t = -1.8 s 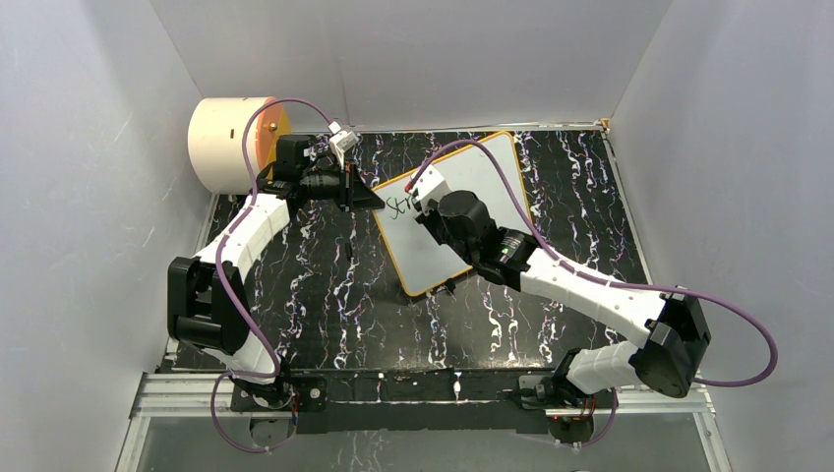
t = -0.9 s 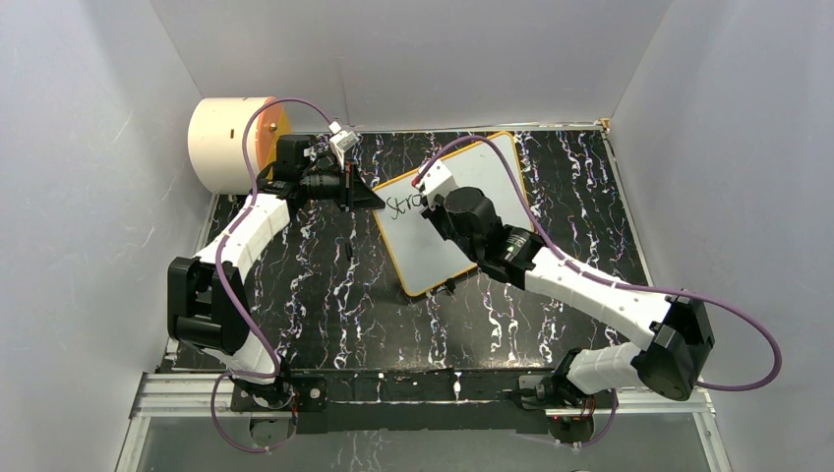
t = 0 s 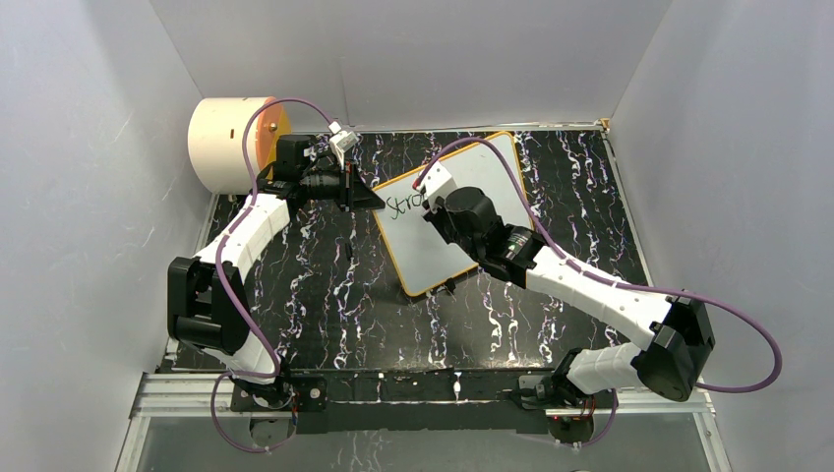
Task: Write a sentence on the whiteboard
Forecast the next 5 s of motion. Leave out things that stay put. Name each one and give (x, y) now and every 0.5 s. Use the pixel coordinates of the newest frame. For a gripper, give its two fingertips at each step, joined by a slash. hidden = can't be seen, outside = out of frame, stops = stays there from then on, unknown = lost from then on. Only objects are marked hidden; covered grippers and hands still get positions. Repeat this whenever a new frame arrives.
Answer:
white marker pen: (427, 216) (428, 218) (428, 217) (429, 214) (431, 211) (435, 207) (436, 209) (437, 210) (440, 211) stops
robot's right gripper: (438, 211)/(441, 208) (438, 214)/(441, 211) (438, 215)/(442, 212) (439, 210)/(442, 208) (440, 206)/(443, 203) (443, 202)/(446, 200) (446, 205)/(449, 202) (446, 210)/(449, 208) (449, 212)/(452, 210) (453, 205)/(456, 203) (453, 201)/(457, 199)

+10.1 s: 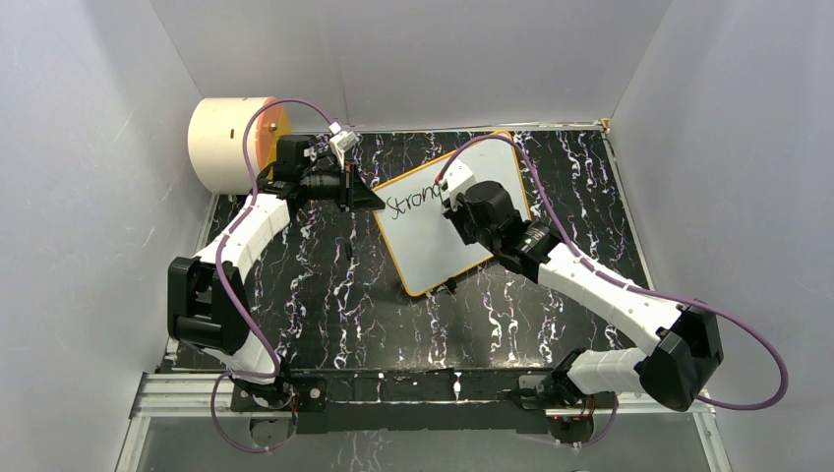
white marker pen: (447, 214) (446, 216) (449, 212) (468, 198) (470, 196) (467, 195) (464, 194) stops
robot's right gripper: (456, 217)/(460, 215) (453, 222)/(456, 219) (447, 217)/(451, 214) (471, 199)/(475, 197) (475, 197)/(478, 195) (472, 199)/(475, 197) (467, 197)/(470, 195) stops

